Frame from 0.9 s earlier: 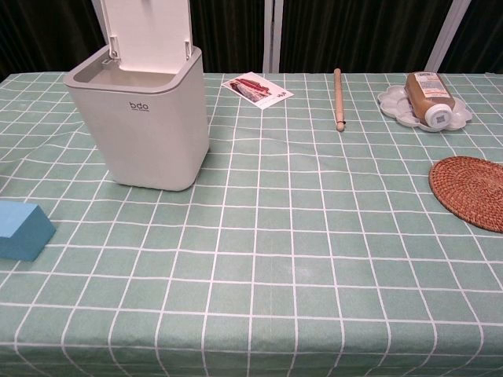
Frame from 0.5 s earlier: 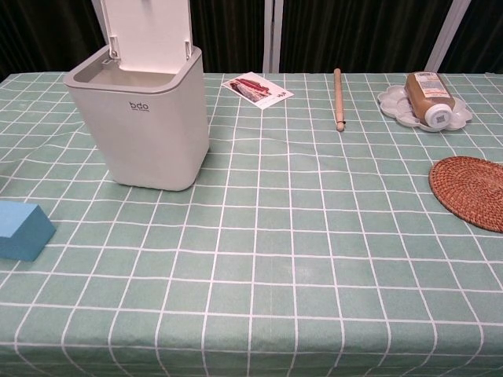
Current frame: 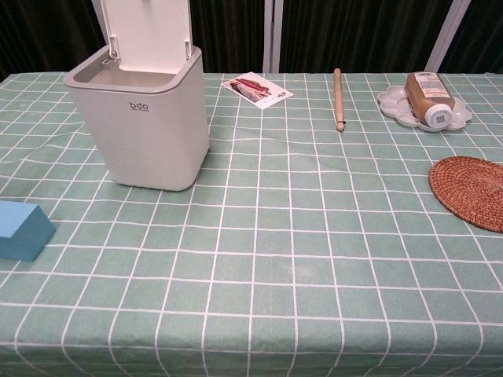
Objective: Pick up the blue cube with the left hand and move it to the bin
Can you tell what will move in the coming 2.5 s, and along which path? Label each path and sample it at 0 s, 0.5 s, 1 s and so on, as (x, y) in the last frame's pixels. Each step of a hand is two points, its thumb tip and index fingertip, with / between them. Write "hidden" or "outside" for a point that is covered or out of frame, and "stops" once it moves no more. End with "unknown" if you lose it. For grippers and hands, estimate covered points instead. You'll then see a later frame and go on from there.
blue cube: (20, 230) (20, 230) (20, 230) (12, 210) (5, 16) (115, 20)
left hand: outside (0, 232)/(23, 175) (7, 253)/(41, 198) (6, 230)/(24, 188) outside (118, 35)/(126, 6)

